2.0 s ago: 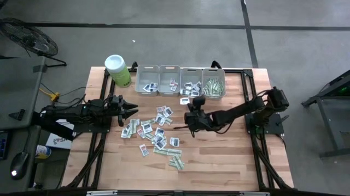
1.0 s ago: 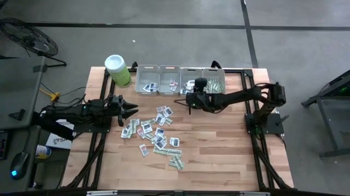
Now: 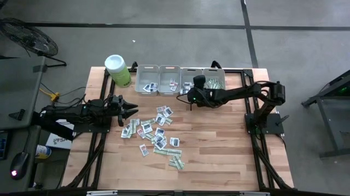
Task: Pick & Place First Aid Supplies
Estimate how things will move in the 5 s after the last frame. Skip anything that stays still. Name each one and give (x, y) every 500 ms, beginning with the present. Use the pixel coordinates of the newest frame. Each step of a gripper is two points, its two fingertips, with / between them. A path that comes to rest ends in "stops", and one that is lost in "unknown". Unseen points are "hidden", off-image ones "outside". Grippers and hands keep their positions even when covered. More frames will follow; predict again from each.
white and blue wipe packet: (167, 112) (167, 112) (167, 112) (167, 112) (167, 112) (167, 112) (167, 112) (167, 112) (168, 113) (169, 113) (175, 107)
robot's right gripper: (195, 87)/(195, 84) (186, 91)/(186, 87) (177, 115)/(176, 111) (173, 117)/(173, 114) (171, 108)/(173, 105) (168, 112)/(171, 110) (167, 110)/(170, 108) (167, 111)/(169, 109) (168, 111)/(168, 110) (169, 109)/(169, 109) (173, 108)/(173, 108)

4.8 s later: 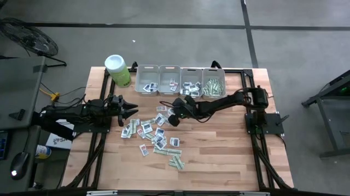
white and blue wipe packet: (172, 112) (180, 100) (186, 91) hidden hidden hidden hidden hidden hidden (195, 86) (195, 86)
robot's right gripper: (172, 108)/(172, 108) (178, 101)/(178, 101) (195, 84)/(195, 84) (197, 81)/(197, 81) (196, 81)/(196, 81) (196, 81)/(196, 81) (195, 81)/(196, 81) (193, 81)/(198, 79) (186, 94)/(189, 90) (179, 117)/(179, 111) (176, 124)/(175, 119)

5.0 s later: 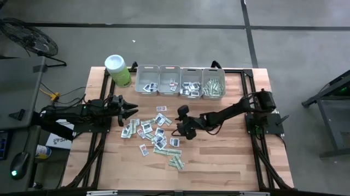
green wrapped bandage: (165, 119) (165, 119) (165, 119) (165, 119) (167, 118) (168, 116) (174, 108) (182, 97) (201, 89) (211, 86) hidden
robot's right gripper: (176, 124)/(175, 119) (176, 125)/(174, 122) (172, 124)/(169, 121) (173, 121)/(170, 118) (173, 118)/(173, 118) (175, 114)/(175, 114) (176, 114)/(176, 114) (184, 101)/(184, 101) (202, 94)/(202, 94) (218, 90)/(218, 90) (222, 84)/(222, 84)

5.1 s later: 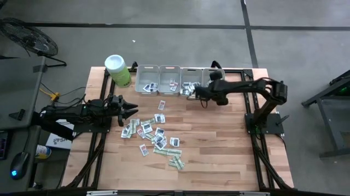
robot's right gripper: (222, 84)/(222, 84) (218, 83)/(218, 83) (218, 84)/(218, 82) (218, 85)/(218, 80) (203, 102)/(204, 97) (188, 125)/(187, 119) (180, 139)/(179, 134) (173, 142)/(172, 137) (171, 140)/(170, 136) (171, 142)/(170, 137) (176, 142)/(176, 139)

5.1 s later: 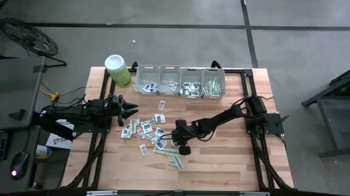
white and blue wipe packet: (176, 142) hidden hidden hidden (203, 116) (201, 103) (199, 90) (195, 85) stops
robot's right gripper: (177, 142)/(177, 140) (179, 141)/(179, 141) (188, 138)/(188, 138) (201, 131)/(201, 131) (203, 117)/(203, 117) (202, 98)/(202, 98) (197, 84)/(197, 84) (194, 79)/(194, 79) (194, 81)/(195, 80) (192, 87)/(195, 83) (188, 114)/(189, 108)

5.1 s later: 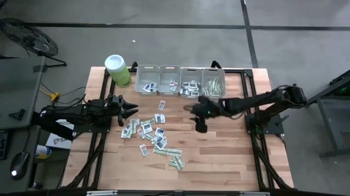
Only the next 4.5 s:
robot's right gripper: (189, 118)/(190, 113) (193, 133)/(195, 128) (194, 147)/(195, 142) (183, 146)/(184, 141) (181, 154)/(181, 149) (183, 158)/(182, 153) (177, 159)/(175, 154) (178, 157)/(175, 152) (178, 157)/(174, 152) (175, 157)/(172, 153)

